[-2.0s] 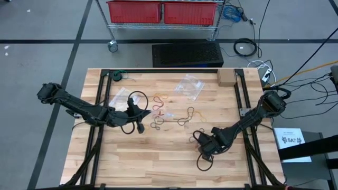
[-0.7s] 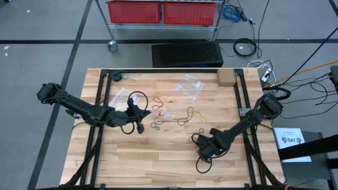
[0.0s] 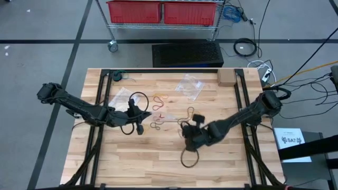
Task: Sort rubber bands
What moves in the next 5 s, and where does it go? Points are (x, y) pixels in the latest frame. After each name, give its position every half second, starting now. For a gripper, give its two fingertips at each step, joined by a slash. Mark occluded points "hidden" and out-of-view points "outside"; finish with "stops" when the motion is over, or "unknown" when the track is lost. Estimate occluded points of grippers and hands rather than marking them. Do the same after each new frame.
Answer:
clear plastic zip bag: (162, 118) (161, 119) (161, 119) (160, 119) (159, 120) (160, 121) (162, 120) (161, 113) (150, 103) (144, 98) (143, 97)
red rubber band: (161, 117) (159, 120) (158, 120) (158, 120) (159, 121) (160, 120) (163, 118) (161, 112) (151, 103) (145, 98) (145, 97)
red rubber band: (181, 133) (166, 119) (162, 120) (157, 121) (159, 119) (161, 120) (164, 117) (162, 111) (152, 103) (146, 98) (146, 97)
robot's left gripper: (152, 113)/(152, 113) (152, 115)/(152, 115) (152, 114)/(152, 114) (154, 114)/(154, 114) (154, 116)/(154, 116) (155, 117)/(155, 117) (155, 117)/(155, 117) (154, 111)/(154, 111) (141, 98)/(141, 98) (134, 94)/(134, 94) (134, 94)/(134, 94)
robot's right gripper: (186, 130)/(186, 130) (172, 112)/(172, 112) (165, 111)/(165, 111) (160, 118)/(160, 118) (163, 112)/(163, 112) (161, 121)/(162, 118) (164, 117)/(166, 108) (166, 108)/(168, 100) (167, 108)/(167, 101) (159, 108)/(161, 101) (160, 106)/(163, 99)

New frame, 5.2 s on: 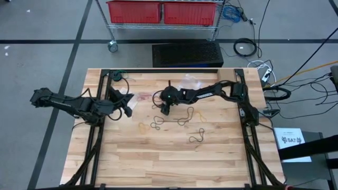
clear plastic zip bag: (143, 97) (143, 98) (145, 99) (148, 101) (152, 102) (151, 101) (151, 101) (151, 100) (152, 103) (155, 105) (157, 107)
red rubber band: (144, 97) (145, 98) (146, 99) (148, 101) (152, 103) (151, 102) (151, 102) (151, 101) (152, 103) (154, 106) (158, 108)
red rubber band: (145, 97) (146, 98) (147, 99) (149, 101) (152, 102) (152, 102) (151, 101) (151, 100) (152, 103) (155, 106) (159, 108)
red rubber band: (158, 103) (159, 105) (159, 106) (158, 105) (153, 101) (152, 100) (152, 100) (151, 100) (153, 101) (156, 106) (159, 108)
robot's left gripper: (134, 94)/(134, 94) (135, 96)/(135, 96) (135, 96)/(135, 96) (139, 98)/(139, 98) (144, 100)/(144, 100) (143, 99)/(143, 99) (143, 99)/(143, 99) (144, 100)/(144, 100) (145, 102)/(145, 102) (146, 101)/(146, 101) (149, 106)/(149, 106)
robot's right gripper: (161, 107)/(163, 101) (162, 110)/(162, 110) (167, 117)/(167, 117) (161, 104)/(161, 104) (157, 100)/(157, 100) (155, 101)/(155, 101) (155, 101)/(155, 101) (155, 100)/(156, 98) (156, 101)/(157, 96) (169, 95)/(170, 90) (180, 97)/(180, 95)

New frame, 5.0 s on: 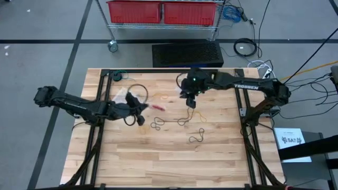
clear plastic zip bag: (157, 107) (161, 116) (162, 118) (161, 120) (161, 120) (160, 120) (158, 118) (155, 116) stops
red rubber band: (158, 108) (162, 118) (163, 120) (161, 121) (161, 121) (161, 121) (158, 119) (155, 117) stops
red rubber band: (159, 108) (163, 118) (164, 120) (162, 121) (162, 121) (162, 121) (159, 120) (156, 118) stops
red rubber band: (159, 108) (158, 111) (159, 112) (160, 112) (160, 112) (159, 112) (157, 111) (153, 109) stops
robot's left gripper: (149, 106)/(149, 106) (154, 120)/(154, 122) (154, 118)/(155, 123) (154, 115)/(155, 120) (154, 112)/(155, 117) (154, 111)/(155, 117) (154, 109)/(156, 115) (156, 107)/(156, 112) (150, 101)/(152, 106) (146, 100)/(148, 104) (146, 101)/(148, 103)
robot's right gripper: (180, 97)/(180, 95) (177, 109)/(177, 108) (175, 122)/(177, 115) (177, 123)/(176, 116) (175, 121)/(174, 119) (175, 123)/(174, 118) (171, 117)/(170, 117) (163, 112)/(163, 112) (168, 117)/(168, 117) (168, 114)/(170, 113) (164, 116)/(167, 115)

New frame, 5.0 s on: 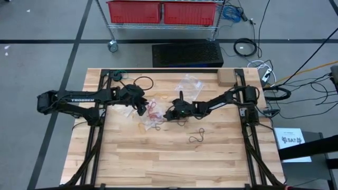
clear plastic zip bag: (152, 115) (150, 115) (147, 115) (149, 113) (153, 111) (157, 110) (159, 114) (161, 118) (160, 116) (161, 113) (161, 111)
red rubber band: (153, 116) (150, 116) (148, 116) (150, 115) (155, 113) (159, 111) (160, 115) (161, 117) (160, 117) (159, 115) (158, 113)
red rubber band: (153, 117) (151, 117) (149, 117) (151, 115) (155, 113) (159, 112) (160, 115) (162, 117) (161, 117) (160, 115) (159, 114)
red rubber band: (151, 108) (150, 108) (148, 108) (150, 108) (155, 109) (159, 110) (160, 113) (162, 116) (163, 116) (165, 115) (169, 115)
robot's left gripper: (146, 101)/(148, 103) (146, 101)/(148, 104) (146, 101)/(148, 104) (146, 101)/(148, 104) (154, 102)/(154, 105) (159, 100)/(159, 105) (162, 105)/(161, 111) (162, 109)/(161, 115) (162, 111)/(162, 112) (161, 108)/(161, 109) (161, 107)/(161, 107)
robot's right gripper: (164, 116)/(167, 115) (165, 116)/(169, 115) (160, 117)/(163, 116) (160, 117)/(160, 117) (162, 104)/(162, 104) (165, 108)/(165, 108) (165, 110)/(165, 110) (165, 110)/(165, 110) (165, 109)/(165, 108) (176, 99)/(176, 96) (174, 106)/(175, 103)

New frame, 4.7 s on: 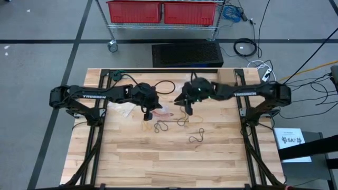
clear plastic zip bag: (161, 111) (162, 110) (162, 110) (161, 108) (161, 107) (161, 105) (164, 102) (165, 100) (164, 102) (163, 105) (162, 106)
red rubber band: (159, 114) (158, 113) (158, 113) (157, 111) (158, 110) (159, 109) (163, 106) (164, 104) (165, 106) (164, 109) (164, 110)
red rubber band: (160, 115) (158, 113) (158, 113) (158, 111) (159, 110) (160, 109) (164, 106) (165, 104) (166, 106) (165, 109) (165, 110)
red rubber band: (167, 115) (171, 115) (176, 117) (177, 117) (177, 106) (178, 95) (175, 92) (174, 96) (174, 102) (175, 107) (175, 107)
robot's left gripper: (161, 107)/(161, 107) (161, 107)/(161, 107) (162, 107)/(162, 107) (161, 104)/(161, 104) (156, 101)/(156, 101) (156, 101)/(156, 101) (155, 97)/(155, 97) (155, 96)/(155, 96) (155, 98)/(155, 98) (155, 100)/(155, 100) (155, 102)/(155, 102)
robot's right gripper: (174, 104)/(174, 102) (176, 110)/(177, 107) (174, 118)/(175, 115) (174, 117)/(175, 114) (172, 110)/(172, 110) (174, 95)/(174, 95) (172, 90)/(172, 90) (171, 91)/(171, 91) (170, 98)/(170, 98) (171, 103)/(171, 103) (171, 103)/(171, 103)

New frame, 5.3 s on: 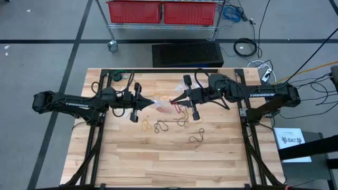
red rubber band: (176, 107) (175, 108) (175, 109) (174, 110) (172, 111) (169, 110) (169, 109) (169, 108) (170, 105) stops

